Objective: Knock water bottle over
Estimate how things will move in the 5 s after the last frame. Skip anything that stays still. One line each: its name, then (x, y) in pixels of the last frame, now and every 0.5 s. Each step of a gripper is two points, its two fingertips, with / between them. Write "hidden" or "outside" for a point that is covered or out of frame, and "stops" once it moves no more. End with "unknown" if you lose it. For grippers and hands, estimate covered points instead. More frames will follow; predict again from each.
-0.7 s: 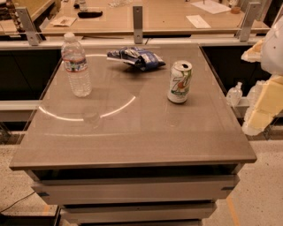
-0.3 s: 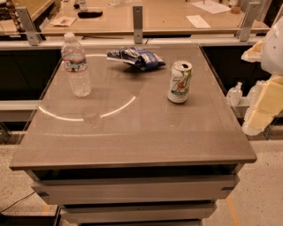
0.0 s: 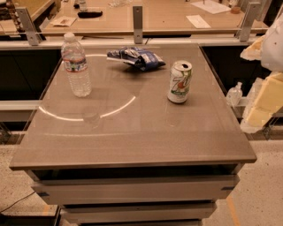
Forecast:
robot gripper with yellow fingers: (246, 129)/(241, 56) (227, 124)/(226, 52) (197, 121)/(204, 50) (159, 118)/(176, 47) (119, 110)/(144, 40) (100, 110)/(122, 37) (100, 112)/(124, 41) (98, 111)/(126, 47) (95, 108)/(124, 52) (89, 106)/(119, 55) (78, 104)/(108, 58)

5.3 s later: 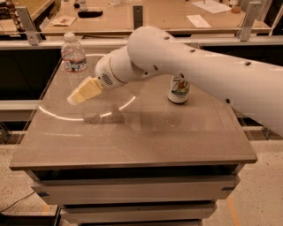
clear plastic water bottle: (76, 66) (76, 66) (76, 66) (76, 66) (76, 64) (73, 58) (69, 53) (68, 63) (66, 73) (67, 79) (70, 87)
robot gripper with yellow fingers: (70, 101)/(101, 60) (59, 96)/(91, 61) (54, 90)/(85, 60) (56, 83)/(81, 59) (62, 75)/(77, 60) (63, 72)/(75, 52) (63, 69)/(72, 45) (67, 79)/(70, 51) (69, 87)/(64, 61) (74, 89)/(63, 65) (78, 96)/(64, 74)

